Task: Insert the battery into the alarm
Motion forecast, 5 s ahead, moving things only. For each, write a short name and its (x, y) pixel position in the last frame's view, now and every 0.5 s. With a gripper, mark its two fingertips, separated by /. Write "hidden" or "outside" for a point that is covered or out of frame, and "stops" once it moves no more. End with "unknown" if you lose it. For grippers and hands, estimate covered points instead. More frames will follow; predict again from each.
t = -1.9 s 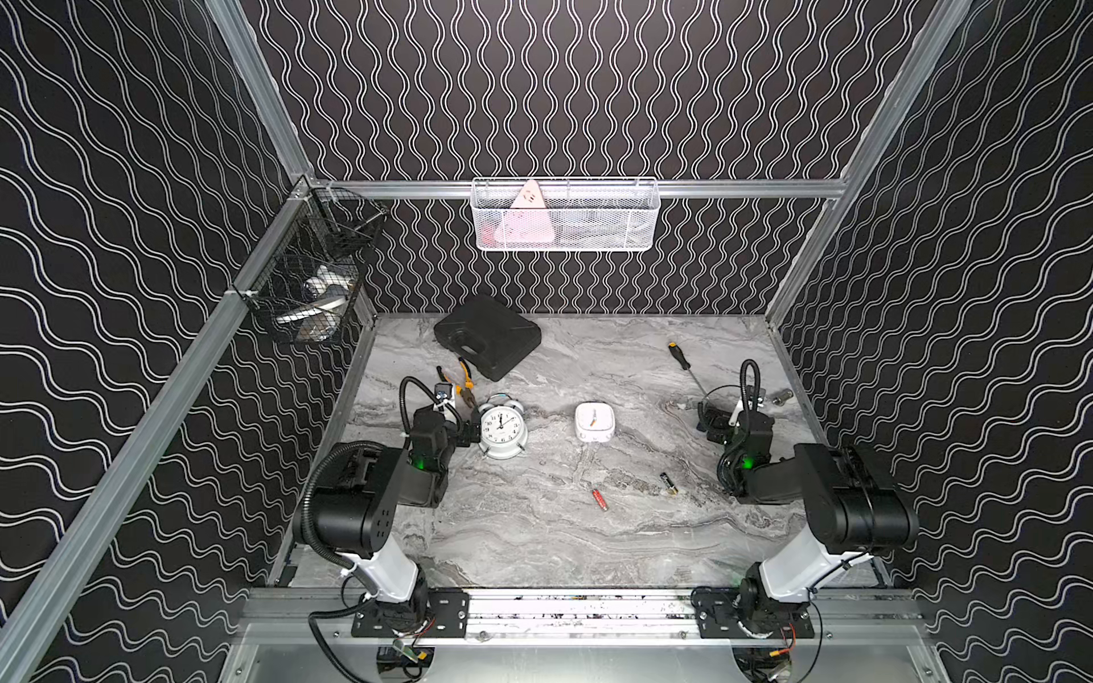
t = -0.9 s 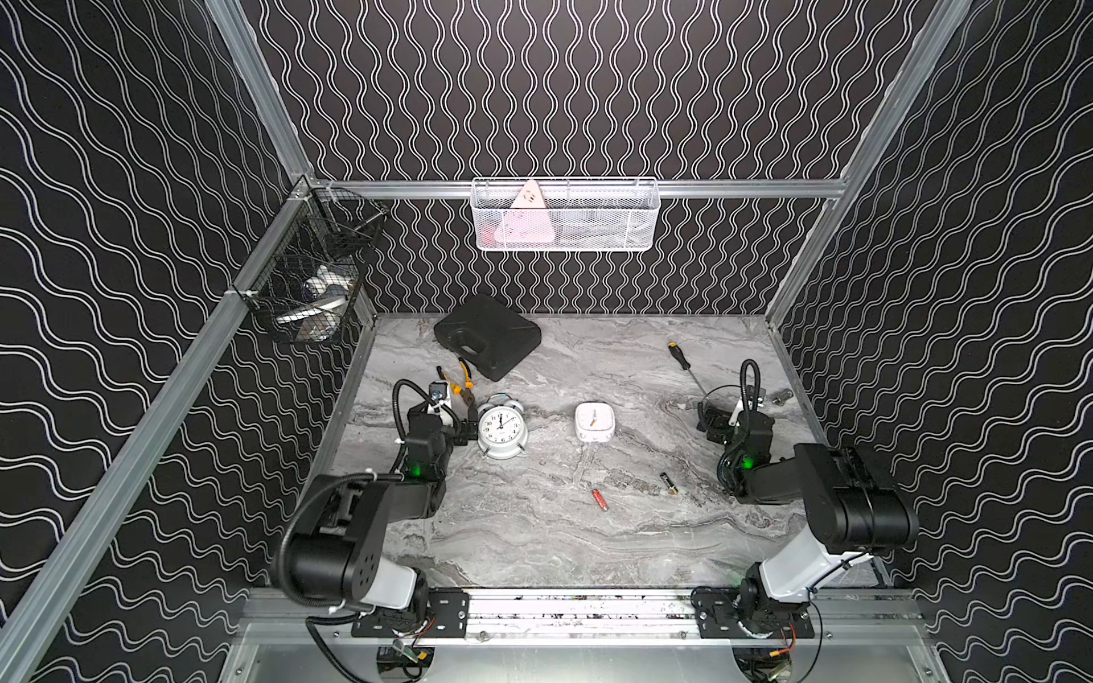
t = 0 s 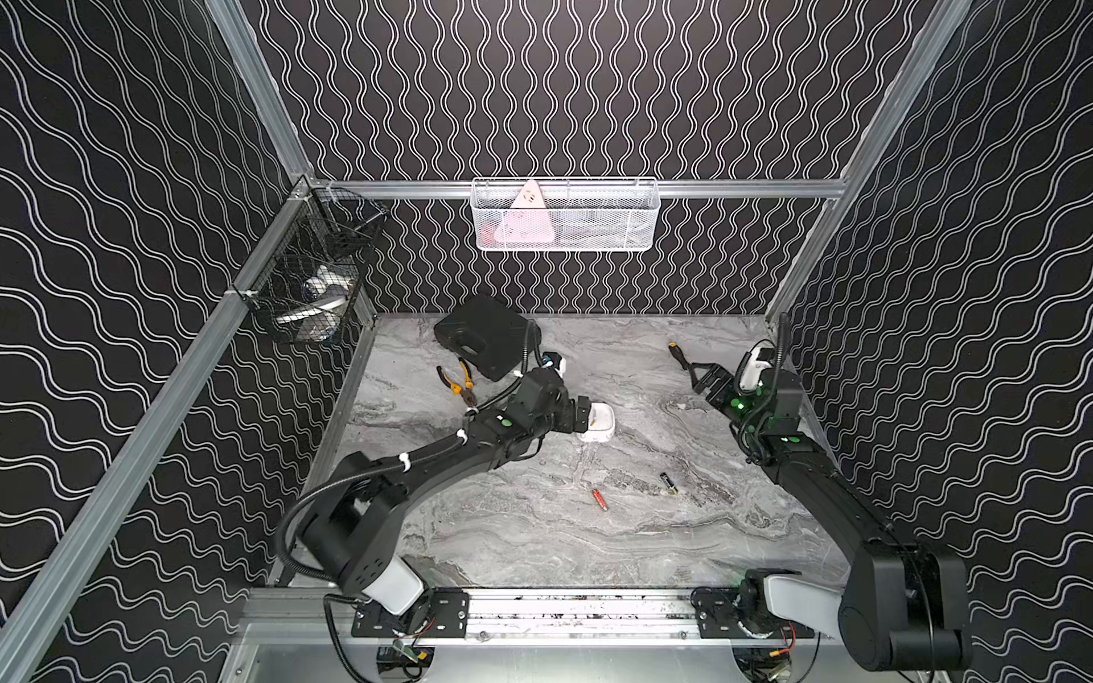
white square alarm clock: (594, 422) (594, 422) (594, 420) (595, 418) (596, 417) (596, 417) (596, 416) (599, 411) (615, 401) (650, 412) (659, 420)
robot's left gripper: (550, 399)/(590, 404) (568, 419)/(586, 418) (570, 423)/(581, 422) (569, 424)/(583, 423) (567, 404)/(590, 402) (570, 408)/(589, 406) (568, 409)/(590, 407) (558, 399)/(593, 396) (545, 395)/(581, 392) (554, 410)/(589, 420) (526, 405)/(566, 420)
robot's right gripper: (692, 366)/(718, 386) (624, 416)/(634, 440) (609, 418)/(616, 440) (605, 412)/(612, 434) (610, 412)/(618, 434) (605, 412)/(609, 432) (607, 416)/(609, 429) (608, 413)/(611, 424) (623, 400)/(631, 409) (653, 410)/(669, 412) (660, 421)/(676, 417)

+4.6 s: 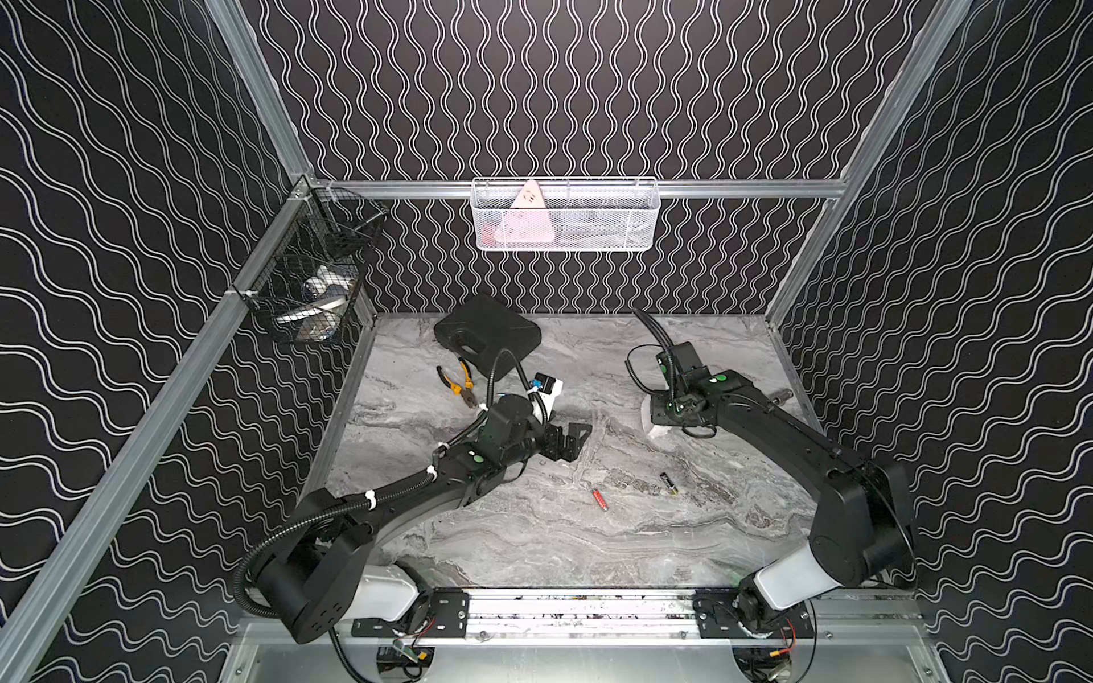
white square alarm clock: (658, 415) (659, 422) (653, 419) (646, 417) (643, 419) (642, 420) (639, 426) (635, 435) (630, 439) (625, 442) (620, 446)
white battery cover: hidden hidden hidden hidden hidden (652, 423) (650, 428) (646, 436) (642, 438) (637, 439) (632, 442)
robot's left gripper: (555, 413)/(590, 428) (518, 409)/(559, 423) (503, 411)/(545, 430) (500, 410)/(542, 429) (500, 410)/(542, 429) (522, 401)/(563, 416) (535, 406)/(574, 421) (529, 409)/(568, 423) (539, 414)/(579, 420) (587, 428)/(623, 435) (575, 439)/(604, 440)
robot's right gripper: (656, 412)/(673, 413) (658, 423)/(674, 418) (644, 427)/(657, 418) (641, 433)/(651, 424) (628, 438)/(647, 425) (656, 414)/(688, 421) (650, 382)/(659, 391) (626, 398)/(634, 405) (626, 404)/(638, 413) (645, 418)/(658, 438) (622, 411)/(632, 423)

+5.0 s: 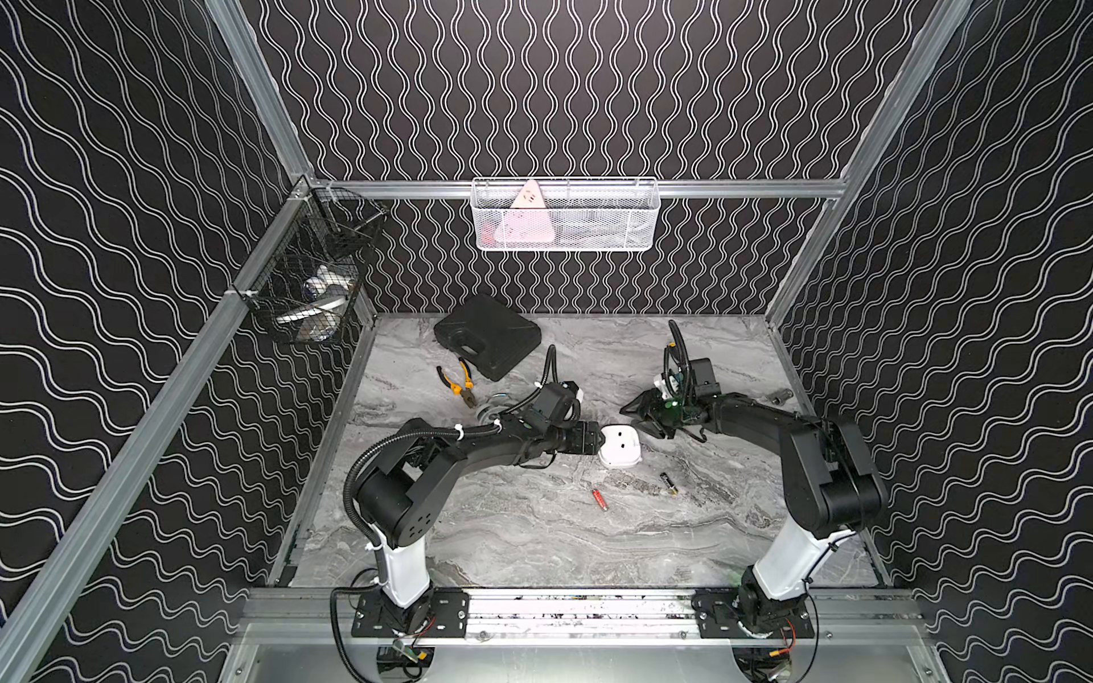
robot's right gripper: (622, 411)/(632, 423) (630, 416)/(641, 427) (627, 426)/(637, 436) (629, 433)/(640, 443) (628, 427)/(639, 436) (626, 432)/(634, 439) stops

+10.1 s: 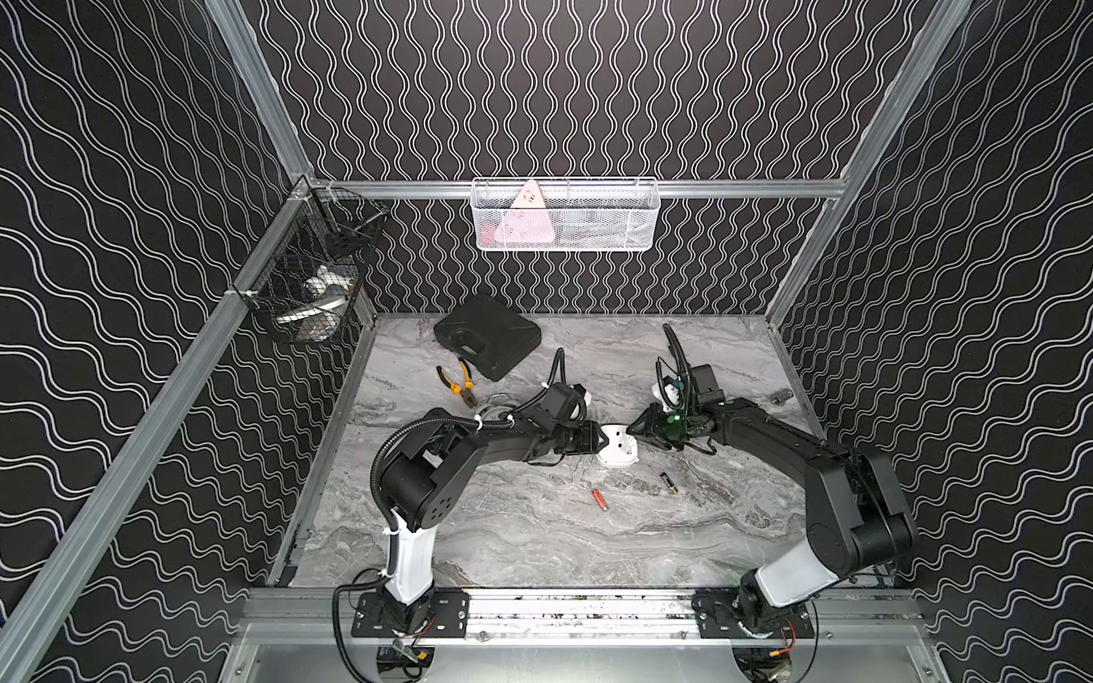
black battery: (669, 483) (669, 483) (669, 483) (669, 483) (669, 483) (669, 483) (669, 483) (666, 479) (649, 460) (632, 440) (622, 429)
white battery cover: (630, 442) (630, 442) (627, 442) (646, 434) (671, 433) (685, 439) hidden hidden hidden hidden hidden
robot's left gripper: (594, 445)/(607, 443) (593, 445)/(607, 443) (593, 445)/(607, 444) (593, 445)/(607, 444) (593, 446)/(607, 445) (592, 446)/(606, 445) (590, 446)/(606, 445) (590, 446)/(605, 445) (586, 447)/(604, 446) (575, 433)/(606, 431) (593, 419)/(613, 414)
robot's right gripper: (627, 431)/(635, 436) (623, 436)/(628, 439) (622, 438)/(624, 439) (629, 428)/(630, 429) (681, 427)/(682, 428) (685, 431)/(698, 439) (664, 469)/(680, 473) (665, 482)/(676, 484) (667, 481)/(672, 483) (645, 449)/(649, 449) (609, 427)/(612, 426)

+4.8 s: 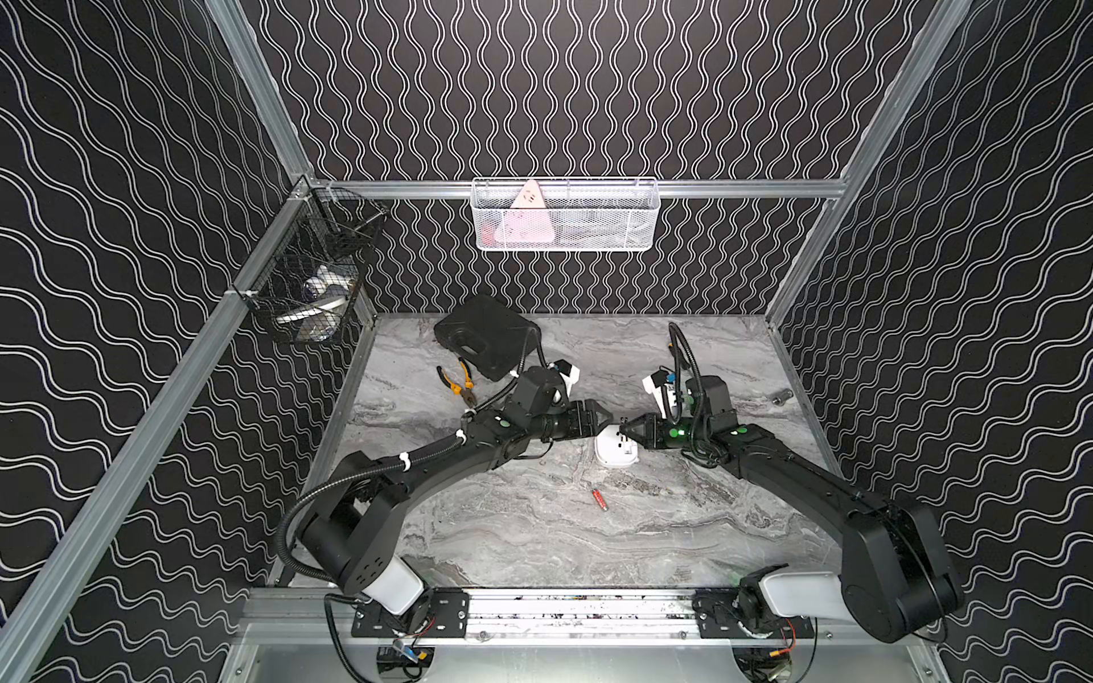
black battery: (622, 429) hidden hidden hidden hidden hidden hidden hidden (570, 446) (575, 421) (580, 397)
robot's left gripper: (588, 422)/(612, 417) (585, 418)/(608, 413) (510, 430)/(530, 411) (504, 428)/(524, 408) (503, 429)/(524, 409) (508, 433)/(534, 416) (555, 443)/(576, 429) (563, 438)/(573, 430) (569, 436)/(572, 432) (568, 428)/(570, 423) (576, 378)/(575, 373)
robot's right gripper: (621, 429)/(624, 429) (603, 423)/(606, 423) (562, 472)/(565, 468) (559, 474)/(567, 464) (565, 477)/(571, 469) (572, 475)/(575, 471) (572, 452)/(574, 449) (570, 452)/(572, 449) (569, 450)/(572, 447) (580, 419)/(596, 412) (587, 372)/(597, 379)

